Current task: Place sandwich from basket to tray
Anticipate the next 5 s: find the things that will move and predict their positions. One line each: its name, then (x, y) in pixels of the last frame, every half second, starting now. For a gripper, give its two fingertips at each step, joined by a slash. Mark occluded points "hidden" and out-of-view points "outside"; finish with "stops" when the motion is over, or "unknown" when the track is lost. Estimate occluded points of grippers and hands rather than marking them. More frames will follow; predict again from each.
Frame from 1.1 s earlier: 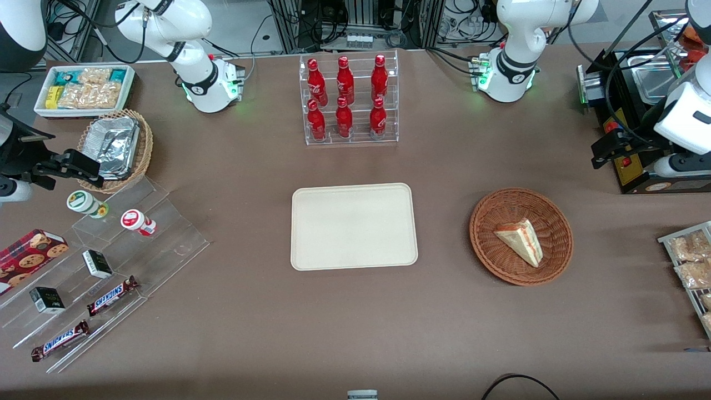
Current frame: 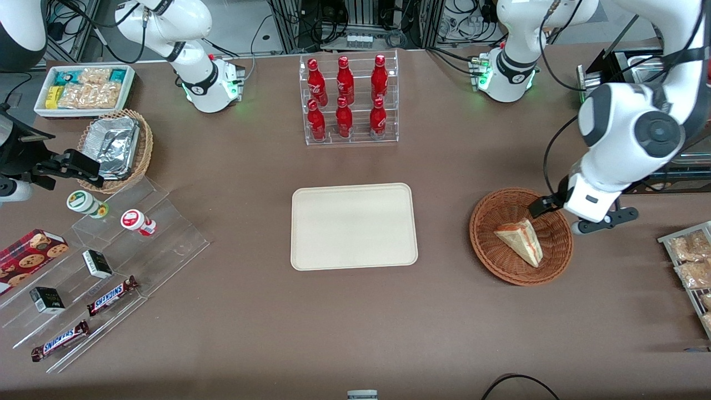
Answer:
triangular sandwich: (521, 240) (521, 240) (521, 240) (521, 240) (522, 240) (527, 239) (473, 233) (403, 229) (360, 226) (348, 224) (348, 223)
gripper: (535, 215)/(567, 205) (528, 226)/(549, 206) (516, 233)/(536, 213) (511, 238)/(530, 218) (512, 236)/(524, 224) (524, 230)/(530, 224) (469, 215)/(474, 212) (392, 206)/(398, 204) (354, 207)/(360, 206) (346, 208)/(351, 208) (345, 210)/(354, 209)

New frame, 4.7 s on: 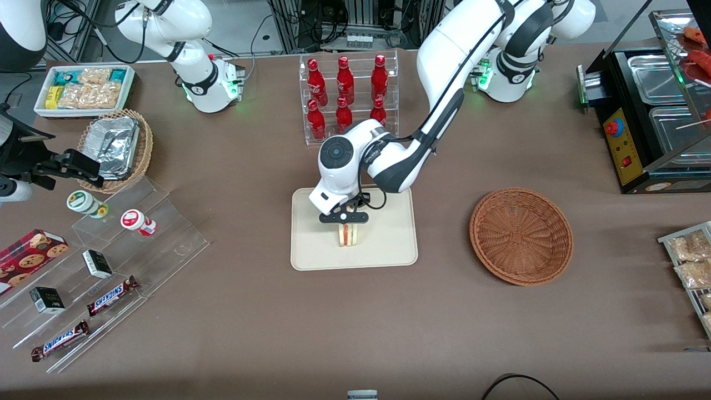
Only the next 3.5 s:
gripper: (346, 209)/(351, 209) (339, 211)/(357, 210) (334, 204)/(367, 201) (381, 204)/(418, 194) (456, 208)/(494, 196) (523, 201)/(564, 192) (580, 179)/(624, 175) (594, 169)/(638, 167)

